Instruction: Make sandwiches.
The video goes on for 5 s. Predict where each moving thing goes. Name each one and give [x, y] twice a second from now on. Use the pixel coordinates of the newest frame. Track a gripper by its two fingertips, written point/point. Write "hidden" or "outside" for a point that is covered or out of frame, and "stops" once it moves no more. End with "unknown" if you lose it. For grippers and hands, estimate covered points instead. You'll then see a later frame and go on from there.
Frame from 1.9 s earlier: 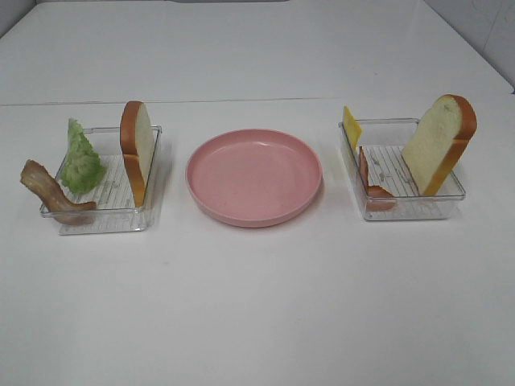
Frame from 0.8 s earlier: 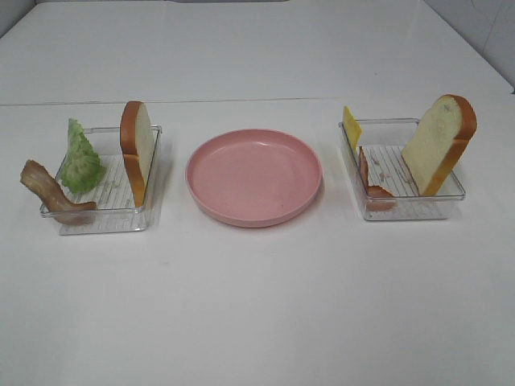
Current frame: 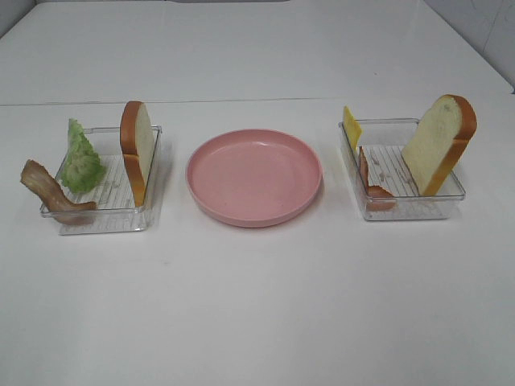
white bread slice: [138, 153] [138, 153] [138, 153] [138, 153] [138, 153] [138, 143] [138, 129] [200, 80] [258, 139] [267, 153] [259, 161]
left gripper: outside outside [0, 84]/[40, 88] [65, 110]/[138, 112] [96, 129]/[163, 131] [110, 123]/[155, 126] [121, 108]/[143, 113] [172, 58]/[196, 61] [228, 121]/[251, 120] [237, 139]/[261, 136] [220, 150]/[270, 133]

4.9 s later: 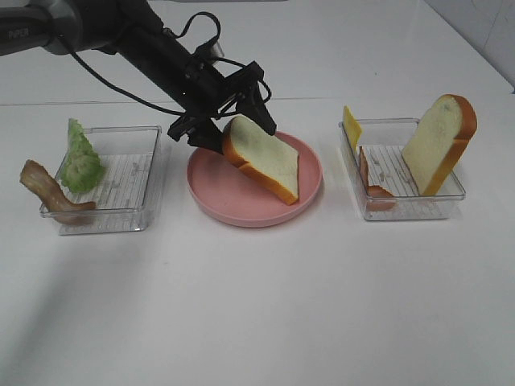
white bread slice: [261, 159] [249, 175] stops
green lettuce leaf: [81, 159] [81, 159] [81, 159] [81, 159] [81, 159] [81, 159] [81, 159] [80, 159] [79, 131] [159, 75] [252, 111]
left gripper: [223, 153]/[274, 133] [197, 129]/[243, 123] [154, 69]/[206, 62] [104, 87]/[163, 87] [54, 105]/[119, 113] [39, 131]/[103, 143] [42, 142]/[95, 154] [56, 145]/[72, 149] [61, 120]/[69, 121] [138, 64]/[147, 63] [237, 101]/[246, 97]

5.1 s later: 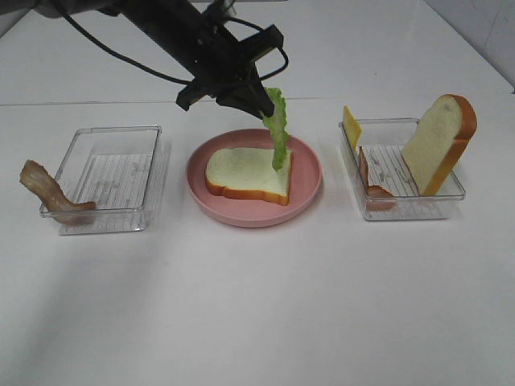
green lettuce leaf: [276, 127] [260, 150] [244, 174] stops
brown bacon strip: [54, 195] [54, 195] [54, 195] [54, 195] [54, 195] [54, 195] [54, 195] [54, 195] [56, 196] [61, 193] [115, 145]
left gripper: [263, 117]/[272, 113] [231, 137]/[259, 131] [199, 156]/[245, 149] [137, 98]/[192, 103] [77, 52]/[134, 49] [19, 94]/[43, 100] [1, 151]/[22, 155] [9, 189]/[58, 181] [33, 191]/[52, 187] [45, 185]/[52, 182] [107, 135]/[113, 130]

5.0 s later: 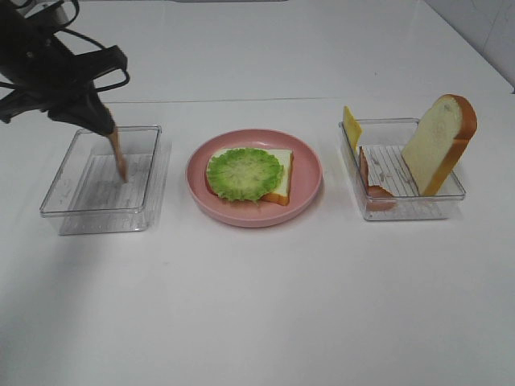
brown bacon strip: [115, 145] [181, 146] [247, 147] [261, 157] [252, 171] [248, 177] stops
left gripper: [107, 135]/[113, 130] [173, 137]/[180, 132] [240, 139]/[246, 134] [237, 147]/[249, 142] [184, 139]/[229, 136] [75, 98]/[146, 106] outside outside outside outside outside

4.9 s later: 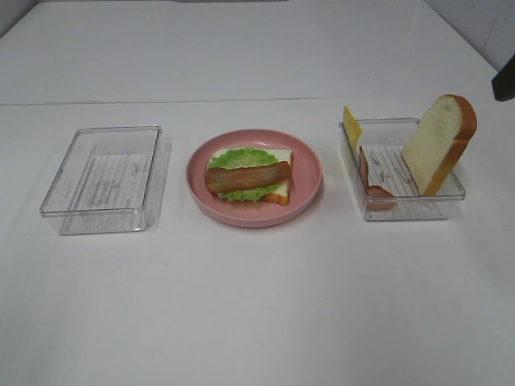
pinkish bacon strip: [371, 183] [371, 183] [368, 180] [349, 152] [330, 125] [298, 101] [239, 87] [226, 121] [241, 145] [247, 178] [246, 210]
right gripper: [498, 99]/[513, 103] [414, 128]/[446, 130] [340, 150]/[384, 151] [334, 125]/[364, 129] [328, 101]/[345, 108] [302, 78]/[309, 87] [237, 56]/[241, 65] [218, 88]/[222, 97] [254, 135]/[259, 141] [265, 151]/[288, 163] [265, 146]/[301, 164]

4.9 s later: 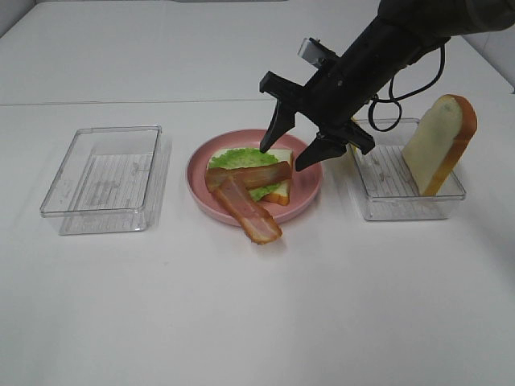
yellow cheese slice: [352, 130] [352, 130] [352, 130] [352, 130] [352, 130] [352, 131] [354, 124] [311, 98] [237, 112] [223, 150] [242, 165]
right gripper: [262, 151]/[298, 170] [274, 133]/[311, 149] [306, 121]/[344, 131] [340, 109]/[379, 113] [336, 124]/[369, 128] [343, 127]/[360, 129] [350, 118]/[355, 119] [308, 85]/[313, 88] [235, 94]/[241, 99] [231, 136]/[236, 140] [245, 144]/[276, 149]

